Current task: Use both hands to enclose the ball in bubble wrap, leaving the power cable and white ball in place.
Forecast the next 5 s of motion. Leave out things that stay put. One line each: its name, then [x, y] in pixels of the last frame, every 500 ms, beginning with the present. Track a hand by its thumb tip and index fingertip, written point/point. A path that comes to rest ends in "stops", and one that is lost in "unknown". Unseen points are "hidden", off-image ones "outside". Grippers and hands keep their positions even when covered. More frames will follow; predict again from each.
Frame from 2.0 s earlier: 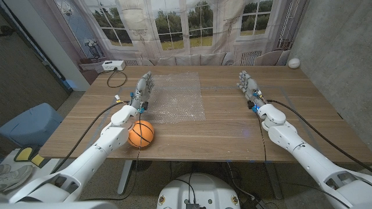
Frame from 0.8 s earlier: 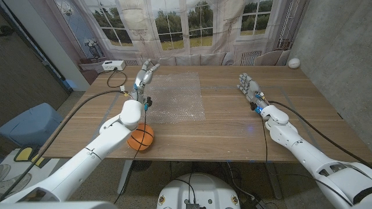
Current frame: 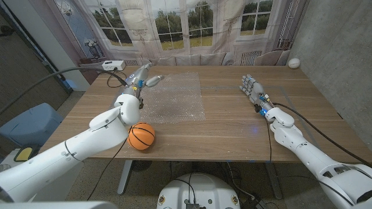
clear bubble wrap sheet: [171, 98] [171, 98] [171, 98] [171, 98] [171, 98] [171, 98] [170, 98] [168, 98] [164, 98] [163, 98] [157, 98]
left robot hand: [163, 77]/[152, 64] [159, 86]/[149, 72] [160, 94]/[152, 78] [168, 99]/[164, 79] [173, 105]/[169, 87] [176, 106]/[165, 89] [177, 110]/[168, 95] [176, 113]/[169, 100] [177, 113]/[172, 105] [178, 111]/[173, 105] [175, 98]/[169, 92]
right robot hand: [244, 80]/[249, 75] [245, 80]/[250, 75] [245, 80]/[251, 75] [246, 81]/[251, 75] [246, 81]/[251, 77] [247, 82]/[252, 77] [249, 84]/[254, 78] stops

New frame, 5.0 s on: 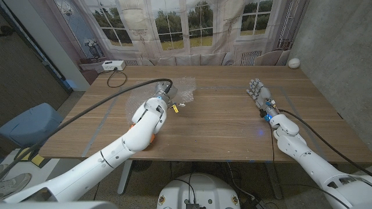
clear bubble wrap sheet: [157, 98] [151, 99] [146, 101] [152, 107] [158, 115] [163, 121] [161, 126] stops
left robot hand: [175, 98]/[169, 92] [171, 91]/[164, 84] [172, 89]/[164, 82] [178, 95]/[171, 88] [182, 101]/[174, 94] [181, 102]/[170, 92] [184, 115]/[170, 104] [196, 126]/[180, 111] [200, 117]/[184, 98] [181, 104]/[160, 85] [174, 100]/[151, 81]
right robot hand: [252, 84]/[257, 78] [250, 85]/[255, 80] [250, 86]/[256, 81] [250, 87]/[257, 82] [250, 87]/[256, 82] [249, 87]/[255, 81] [245, 87]/[250, 81] [239, 86]/[242, 81] [232, 85]/[235, 81] [230, 83]/[231, 78] [229, 82]/[229, 77]

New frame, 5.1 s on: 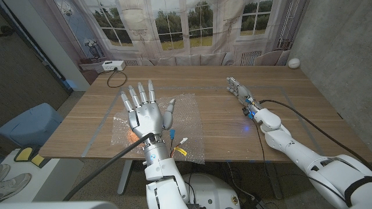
orange basketball: [141, 134] [141, 134] [141, 134] [141, 134] [141, 134] [141, 134] [144, 134] [147, 135] [148, 136] [148, 136] [149, 131]
clear bubble wrap sheet: [160, 128] [160, 128] [160, 128] [160, 128] [160, 128] [163, 128] [168, 128] [172, 129] stops
left robot hand: [174, 99]/[150, 81] [169, 99]/[146, 80] [161, 99]/[139, 81] [149, 102]/[125, 86] [147, 111]/[125, 96] [152, 120]/[130, 104] [157, 129]/[138, 111] [159, 135]/[143, 118] [159, 139]/[143, 123] [161, 138]/[143, 124] [161, 133]/[142, 118]
right robot hand: [229, 82]/[228, 77] [229, 79]/[227, 74] [228, 74]/[225, 68] [227, 72]/[222, 66] [226, 72]/[222, 65] [227, 71]/[224, 65] [230, 72]/[226, 65] [232, 72]/[229, 65] [234, 72]/[232, 65] stops

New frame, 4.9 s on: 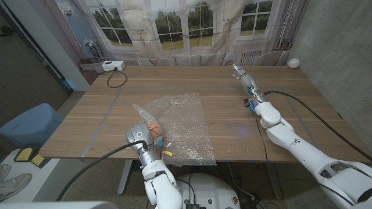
orange basketball: [149, 134] [145, 119] [147, 105] [150, 86] [156, 73] [161, 63] [169, 61] [178, 58] [183, 53] [186, 52] [188, 55]
clear bubble wrap sheet: [173, 129] [168, 122] [165, 108] [164, 90] [172, 78] [180, 70] [189, 69] [198, 68] stops
left robot hand: [162, 136]/[143, 121] [159, 124]/[139, 106] [159, 110]/[138, 93] [162, 90]/[141, 74] [168, 76]/[146, 61] [173, 65]/[150, 52] [180, 63]/[158, 51] [191, 57]/[167, 46] [195, 52]/[171, 42] [197, 52]/[173, 42] [198, 57]/[176, 44]
right robot hand: [236, 71]/[233, 64] [235, 70]/[233, 63] [235, 67]/[231, 60] [230, 64]/[227, 58] [225, 63]/[222, 57] [221, 60]/[219, 54] [226, 51]/[220, 44] [219, 51]/[213, 45] [213, 57]/[208, 52] [210, 61]/[206, 57] [209, 63]/[204, 60]

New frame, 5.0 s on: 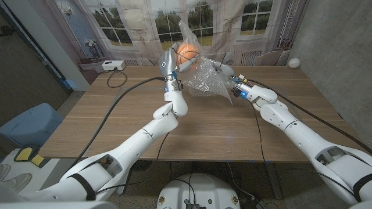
orange basketball: [188, 55] [188, 59] [191, 52] [191, 48] [189, 54] [193, 58] [197, 58] [201, 58] [198, 65] [194, 70] [191, 78]
clear bubble wrap sheet: [199, 67] [199, 71] [202, 66] [202, 63] [201, 66] [203, 69] [204, 70] [206, 69] [203, 71] [200, 75] [196, 82]
left robot hand: [198, 57]/[176, 44] [198, 64]/[179, 48] [202, 54]/[181, 39] [202, 50]/[180, 37] [198, 55]/[176, 45] [195, 58]/[182, 53] [194, 52]/[190, 54] [196, 51]/[195, 55] [198, 55]/[191, 55] [195, 64]/[187, 60] [192, 68]/[184, 70]
right robot hand: [209, 63]/[204, 60] [215, 63]/[207, 66] [214, 65]/[207, 68] [214, 63]/[204, 66] [213, 60]/[202, 65] [213, 58]/[202, 63] [213, 55]/[203, 62] [217, 57]/[206, 63] [213, 64]/[204, 69] [208, 67]/[201, 74] [205, 74]/[198, 81]

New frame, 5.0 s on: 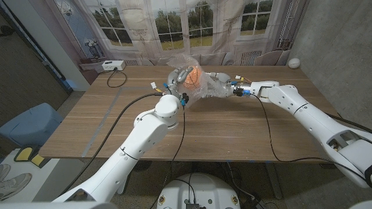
orange basketball: [191, 77] [188, 85] [191, 93] [196, 95] stops
clear bubble wrap sheet: [196, 82] [195, 89] [197, 99] [201, 102] [205, 102] stops
left robot hand: [192, 68]/[184, 69] [193, 75]/[184, 77] [191, 81]/[186, 84] [187, 86]/[185, 90] [183, 86]/[183, 90] [181, 83]/[173, 86] [176, 83]/[163, 81] [170, 77]/[157, 80] [171, 77]/[167, 84] [174, 77]/[176, 85] [176, 78]/[184, 87]
right robot hand: [205, 74]/[198, 81] [203, 83]/[197, 91] [204, 92]/[203, 99] [210, 89]/[213, 99] [215, 77]/[223, 84] [213, 68]/[214, 63] [206, 65]/[206, 57] [200, 66]/[202, 56] stops

